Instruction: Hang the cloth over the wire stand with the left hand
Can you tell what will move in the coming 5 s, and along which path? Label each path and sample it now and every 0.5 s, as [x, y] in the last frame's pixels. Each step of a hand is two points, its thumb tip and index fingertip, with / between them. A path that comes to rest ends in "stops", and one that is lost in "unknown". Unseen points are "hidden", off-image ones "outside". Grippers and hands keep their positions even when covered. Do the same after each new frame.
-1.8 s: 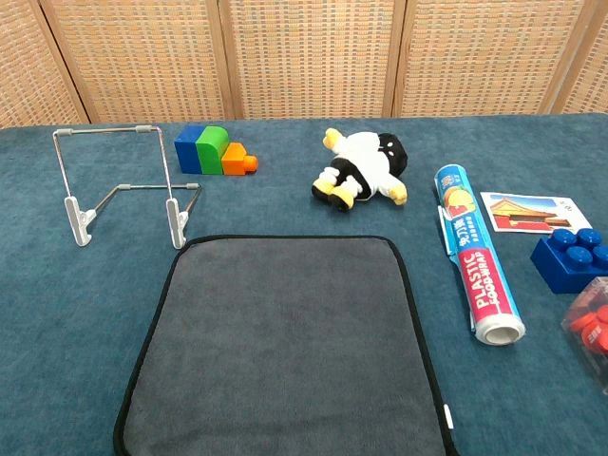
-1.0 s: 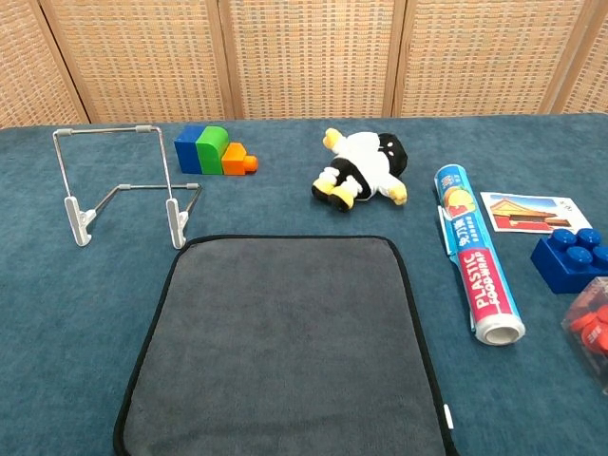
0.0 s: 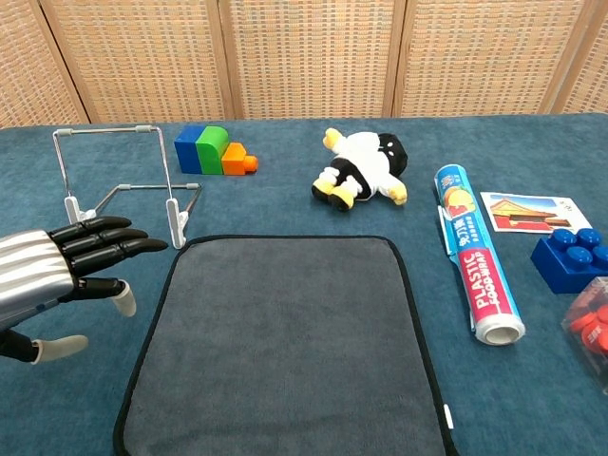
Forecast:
grey and blue cloth: [285, 349] [285, 349] [285, 349] [285, 349] [286, 349] [288, 348] [300, 346] [332, 338] [340, 336] [348, 338] [352, 344]
left robot hand: [86, 341]/[130, 313] [117, 334]/[158, 309] [143, 330]/[181, 308] [152, 331]/[185, 315] [162, 321]/[182, 317] [173, 314]/[181, 314] [205, 294]/[214, 294] [293, 280]/[299, 278] [338, 289]/[344, 286] [373, 297]/[379, 294] [388, 307]/[393, 303]

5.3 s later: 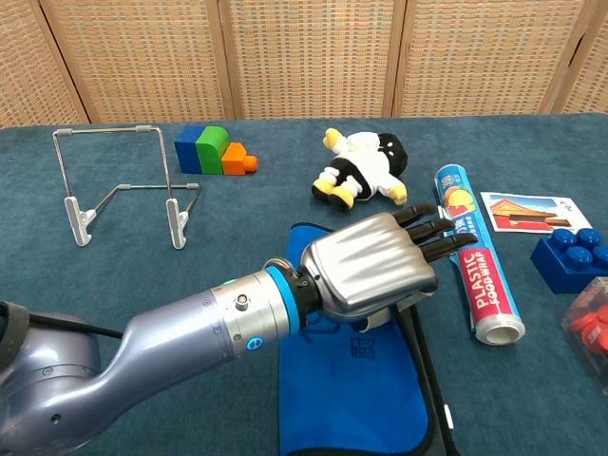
left robot hand: [393, 313]/[399, 308] [393, 310]/[423, 287] [389, 262]/[474, 183] [310, 227]/[351, 171] [288, 223]/[315, 174] [286, 231]/[306, 188] [287, 241]/[298, 208] [294, 239]/[301, 221] [301, 240]/[306, 223] [300, 249]/[305, 229] [300, 251]/[303, 230]

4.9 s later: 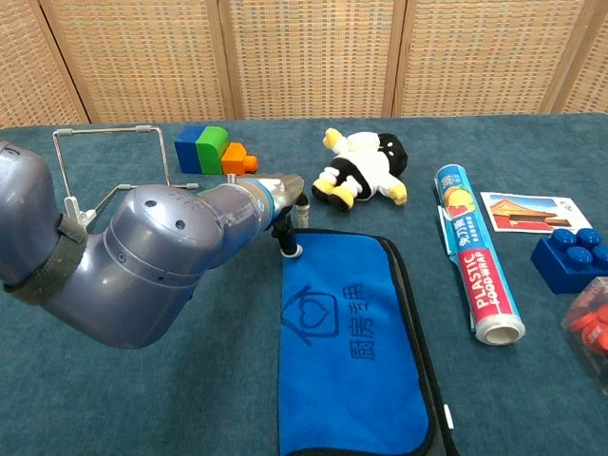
grey and blue cloth: [353, 347] [353, 347] [353, 346] [353, 345] [353, 331] [326, 233] [259, 122] [190, 85] [135, 71] [112, 68] [101, 71]
left robot hand: [300, 251]/[303, 230] [299, 254]/[301, 232] [302, 256]/[304, 240] [302, 254]/[302, 240] [310, 227]/[310, 212] [286, 131]/[286, 114] [209, 31]/[209, 18] outside outside outside outside

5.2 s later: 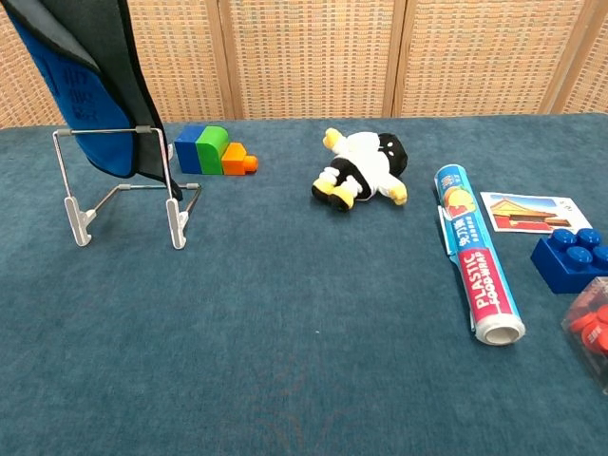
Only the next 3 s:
grey and blue cloth: [95, 72] [91, 105] [98, 146] [101, 164] [104, 170] [113, 178] [113, 177]
robot's left hand: outside outside outside [13, 128] outside outside outside

